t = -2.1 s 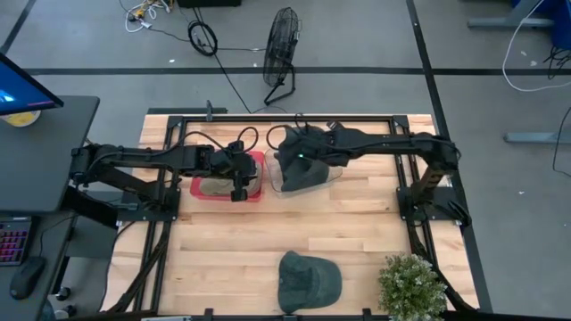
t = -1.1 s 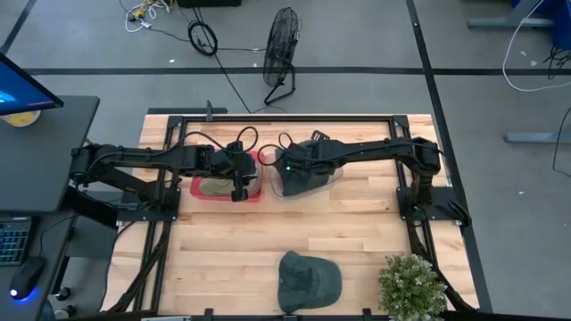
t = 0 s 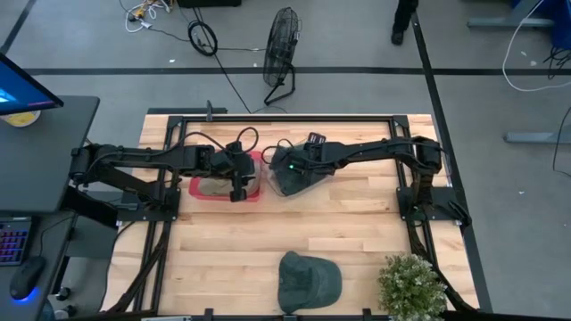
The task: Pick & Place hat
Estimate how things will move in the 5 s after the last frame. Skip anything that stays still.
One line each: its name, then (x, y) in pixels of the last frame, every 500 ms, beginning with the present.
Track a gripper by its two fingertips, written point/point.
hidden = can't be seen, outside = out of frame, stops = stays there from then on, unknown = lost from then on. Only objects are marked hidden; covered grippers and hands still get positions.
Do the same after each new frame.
dark green cap: (309, 282) (309, 282) (309, 282) (309, 282) (309, 282) (309, 282) (309, 282) (309, 282) (309, 280) (313, 281) (317, 257)
clear plastic container: (301, 168) (301, 168) (301, 168) (300, 173) (301, 171) (306, 162) stops
robot's left gripper: (253, 170)/(254, 177) (252, 171)/(253, 178) (252, 171)/(253, 178) (248, 163)/(250, 170) stops
robot's right gripper: (301, 164)/(305, 153) (280, 160)/(284, 148) (280, 157)/(282, 148) (281, 167)/(281, 165) (286, 177)/(286, 177) (288, 160)/(289, 155) (291, 178)/(292, 165) (305, 252)/(305, 239) (309, 270)/(309, 257) (310, 276)/(311, 265) (315, 254)/(315, 253)

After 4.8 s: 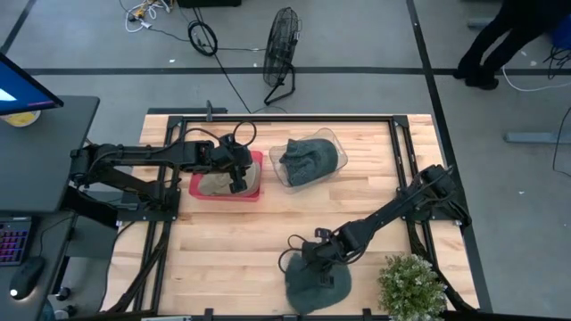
dark green cap: (317, 282) (318, 220) (310, 162) stops
robot's left gripper: (247, 160)/(249, 167) (248, 160)/(249, 166) (248, 160)/(249, 166) (248, 160)/(249, 166) (247, 160)/(249, 166) (241, 151)/(244, 158) (223, 154)/(225, 160) (210, 167)/(211, 174) (212, 174)/(212, 181) (220, 183)/(219, 191) (221, 188)/(220, 195)
robot's right gripper: (312, 267)/(312, 265) (320, 207)/(320, 206) (313, 139)/(313, 139) (304, 152)/(304, 152) (303, 158)/(303, 152) (307, 159)/(308, 147) (328, 157)/(330, 146) (332, 165)/(335, 154) (344, 175)/(345, 166) (352, 177)/(352, 168) (351, 181)/(352, 172)

